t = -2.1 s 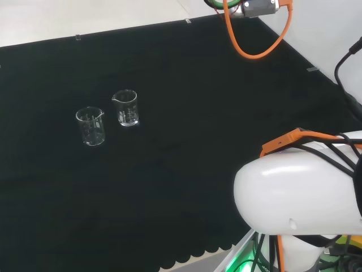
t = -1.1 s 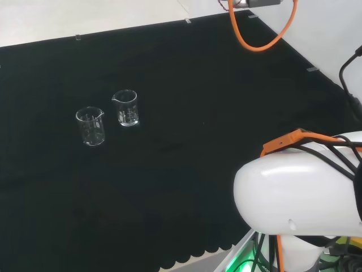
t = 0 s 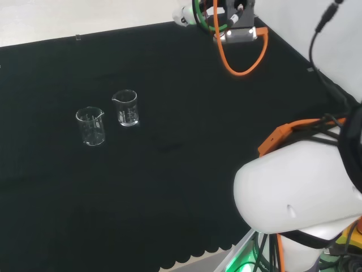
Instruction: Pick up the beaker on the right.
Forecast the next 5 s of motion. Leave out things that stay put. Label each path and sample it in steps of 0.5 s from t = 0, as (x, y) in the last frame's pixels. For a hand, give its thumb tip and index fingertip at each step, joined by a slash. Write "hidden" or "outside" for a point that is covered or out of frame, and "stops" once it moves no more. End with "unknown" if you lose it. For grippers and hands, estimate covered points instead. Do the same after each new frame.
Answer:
five-fingered robot hand: (175, 17)/(187, 0) (167, 34)/(180, 9) (159, 52)/(170, 24) (155, 64)/(163, 37) (151, 75)/(158, 49) (147, 86)/(152, 60) (144, 98)/(147, 72) (141, 104)/(142, 76) (138, 106)/(140, 79) (134, 110)/(136, 83) (131, 117)/(132, 86)

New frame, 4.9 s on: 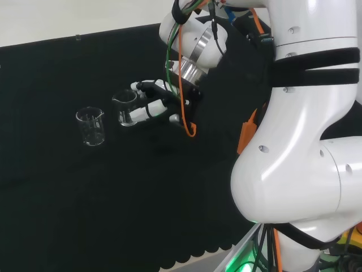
five-fingered robot hand: (131, 116)/(132, 86) (131, 118)/(130, 87) (126, 118)/(127, 87) (122, 118)/(125, 87) (119, 117)/(123, 87) (118, 116)/(122, 86) (116, 115)/(120, 86) (114, 115)/(118, 86) (113, 115)/(115, 89) (114, 113)/(116, 90) (116, 114)/(118, 90)

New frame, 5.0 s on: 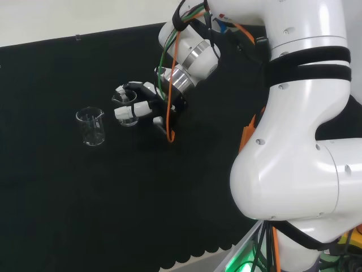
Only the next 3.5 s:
clear glass beaker: (126, 108) (126, 108) (126, 108) (126, 108) (126, 105) (128, 99) (130, 93) (131, 90)
five-fingered robot hand: (116, 114)/(118, 90) (114, 115)/(115, 92) (112, 112)/(114, 95) (112, 112)/(114, 97) (112, 110)/(114, 95) (112, 105)/(114, 90) (113, 100)/(115, 84) (113, 97)/(115, 81)

